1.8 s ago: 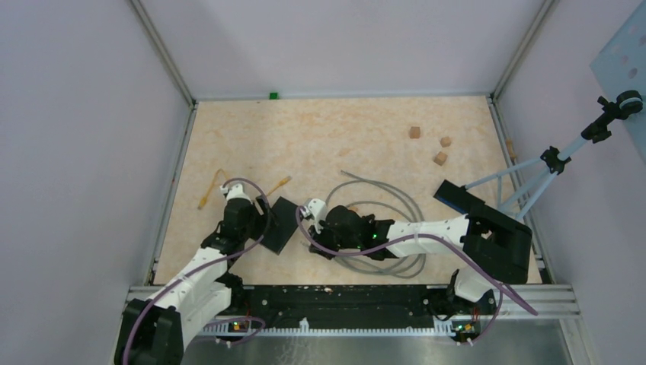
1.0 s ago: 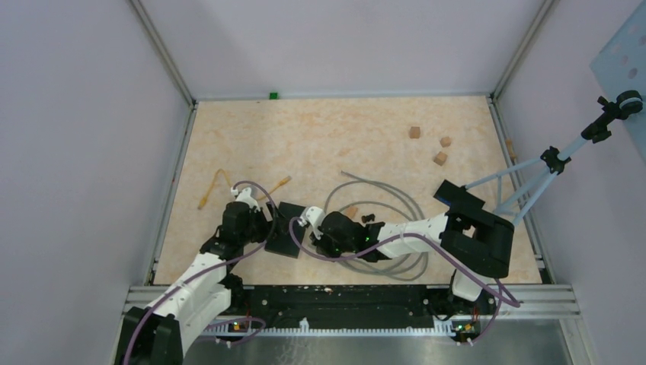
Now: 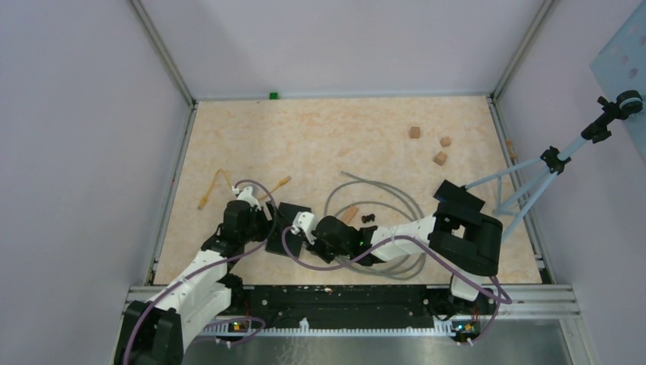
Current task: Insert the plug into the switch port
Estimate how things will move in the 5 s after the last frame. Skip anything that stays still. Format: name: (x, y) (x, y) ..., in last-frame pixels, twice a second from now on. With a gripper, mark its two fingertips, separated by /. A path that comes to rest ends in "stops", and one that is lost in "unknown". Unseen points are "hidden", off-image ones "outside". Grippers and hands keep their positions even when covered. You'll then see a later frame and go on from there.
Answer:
robot's left gripper: (272, 228)/(291, 223) (272, 227)/(290, 222) (272, 227)/(290, 222) (272, 227)/(290, 222) (273, 226)/(291, 222) (273, 226)/(291, 221) (273, 226)/(291, 221) (273, 226)/(291, 221) (272, 220)/(290, 216) (282, 194)/(296, 201) (291, 201)/(295, 236)
robot's right gripper: (312, 251)/(312, 250) (310, 250)/(311, 249) (311, 249)/(311, 248) (311, 248)/(311, 247) (309, 252)/(310, 251) (311, 248)/(311, 247) (310, 249)/(310, 248) (309, 250)/(309, 249) (318, 243)/(318, 243) (319, 222)/(320, 221) (329, 224)/(330, 223)

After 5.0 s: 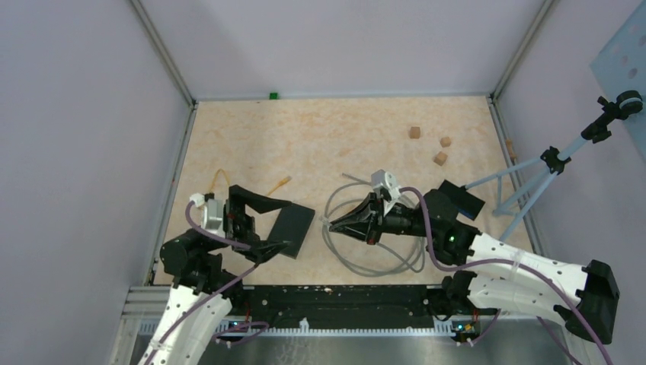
robot's left gripper: (291, 201)/(295, 237) (299, 206)/(296, 245) (311, 208)/(303, 243) (327, 237)/(322, 249) (326, 241)/(325, 243) (320, 225)/(320, 227) (312, 216)/(313, 218) (314, 216)/(314, 219) (312, 217)/(312, 219) (302, 207)/(307, 247) (293, 223)/(297, 262)
robot's right gripper: (329, 225)/(330, 223) (328, 231)/(328, 229) (319, 234)/(319, 233) (318, 237)/(317, 236) (320, 240)/(317, 226) (330, 234)/(331, 208) (314, 233)/(315, 213) (306, 230)/(306, 218) (304, 225)/(305, 218) (310, 219)/(310, 217) (318, 225)/(318, 224)

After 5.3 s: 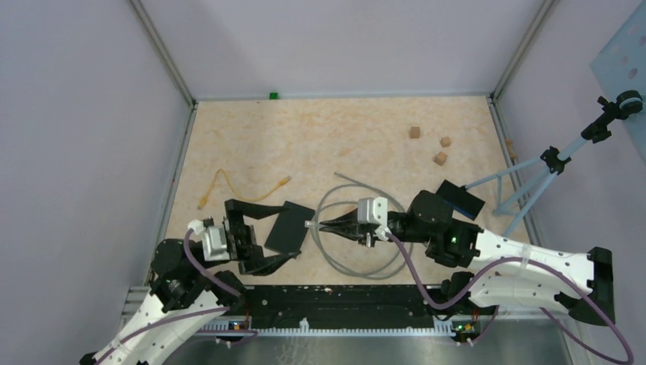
coiled grey network cable: (364, 227) (365, 229) (372, 228) (376, 229) (376, 232) stops
robot's left gripper: (290, 207)/(300, 247) (286, 214)/(309, 218) (269, 220)/(294, 217) (267, 226)/(292, 220) (267, 231)/(291, 225) (270, 236)/(291, 229) (269, 231)/(289, 223) stops
robot's right gripper: (319, 226)/(319, 224) (344, 212)/(345, 211) (373, 165)/(373, 164) (366, 161)/(367, 160) (328, 245)/(328, 243) (318, 257)/(319, 255) (316, 249)/(316, 248) (316, 253)/(316, 252) (313, 250)/(313, 249) stops

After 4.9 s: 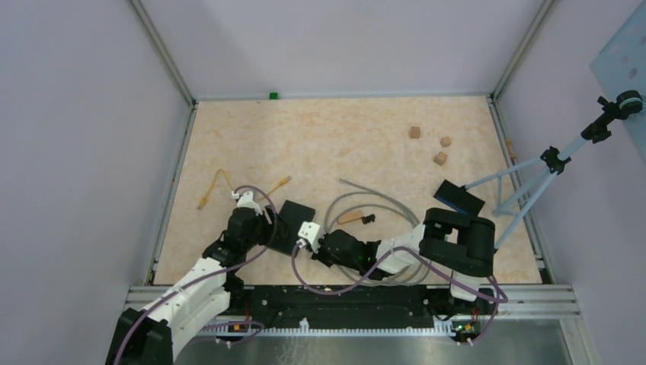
flat black network switch: (291, 228) (289, 227) (287, 223) (295, 226) (306, 231) (308, 232) (307, 231) (302, 232) (296, 237) stops
robot's left gripper: (273, 230)/(289, 225) (273, 231)/(286, 228) (270, 228)/(283, 225) (280, 228)/(294, 227) (291, 234)/(302, 234) (292, 233)/(303, 233) (291, 233)/(302, 234) (282, 233)/(298, 232) (268, 215)/(294, 209) (256, 200)/(282, 194) (260, 207)/(286, 203)
robot's right gripper: (309, 248)/(310, 247) (309, 246)/(310, 245) (304, 239)/(304, 238) (313, 245)/(313, 243) (323, 251)/(323, 250) (322, 251)/(323, 249) (322, 250)/(323, 249) (314, 252)/(315, 250) (316, 264)/(319, 248) (325, 213)/(337, 203) (381, 192)/(406, 194)

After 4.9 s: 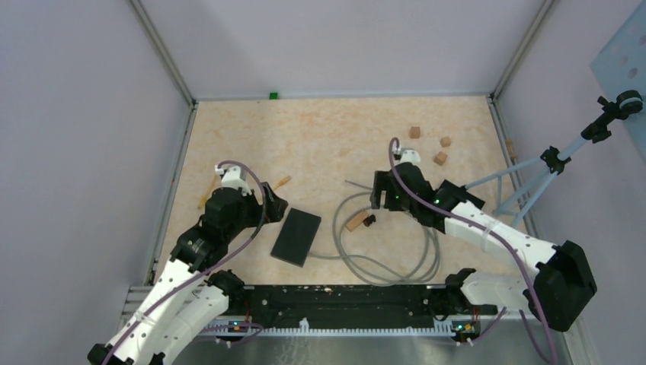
black switch with blue ports: (459, 200) (459, 200) (459, 200) (458, 199) (453, 196) (440, 188) (425, 177) (422, 174) (423, 174) (419, 176) (410, 179)
robot's left gripper: (259, 206)/(285, 202) (264, 211)/(289, 209) (269, 215)/(294, 213) (274, 216)/(299, 214) (276, 218)/(300, 216) (276, 219)/(300, 216) (274, 218)/(298, 215) (272, 215)/(296, 213) (267, 217)/(292, 215) stops
robot's right gripper: (373, 197)/(397, 197) (446, 171)/(467, 190) (472, 184)/(490, 204) (469, 193)/(486, 214) (459, 191)/(475, 211) (440, 187)/(458, 203) (416, 182)/(437, 192) (424, 148)/(448, 157) (417, 156)/(440, 163) (407, 157)/(427, 164) (369, 165)/(388, 165)

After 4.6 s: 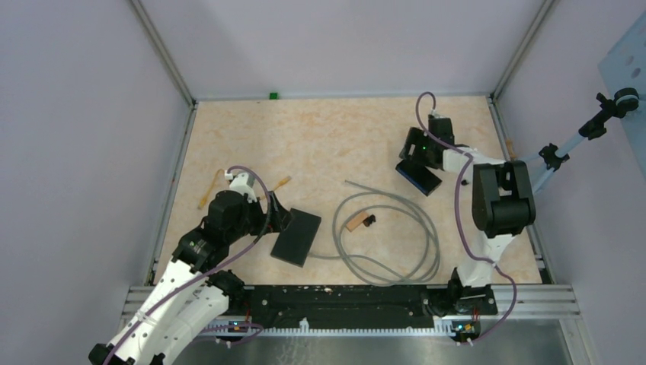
black switch with blue ports: (418, 176) (407, 180) (400, 181) (398, 181) (382, 176) (348, 177) (328, 183) stops
robot's left gripper: (267, 218)/(291, 215) (267, 218)/(291, 215) (267, 217)/(291, 215) (266, 217)/(291, 215) (266, 217)/(291, 215) (266, 217)/(291, 215) (264, 213)/(289, 211) (266, 207)/(291, 207) (269, 206)/(294, 209) (269, 206)/(293, 210) (270, 191)/(294, 200)
robot's right gripper: (400, 156)/(420, 162) (379, 160)/(400, 161) (408, 170)/(429, 182) (408, 174)/(425, 191) (389, 163)/(405, 171) (348, 164)/(364, 163) (330, 180)/(346, 172) (347, 182)/(363, 168) (348, 192)/(355, 179) (351, 189)/(355, 182) (355, 175)/(356, 174)

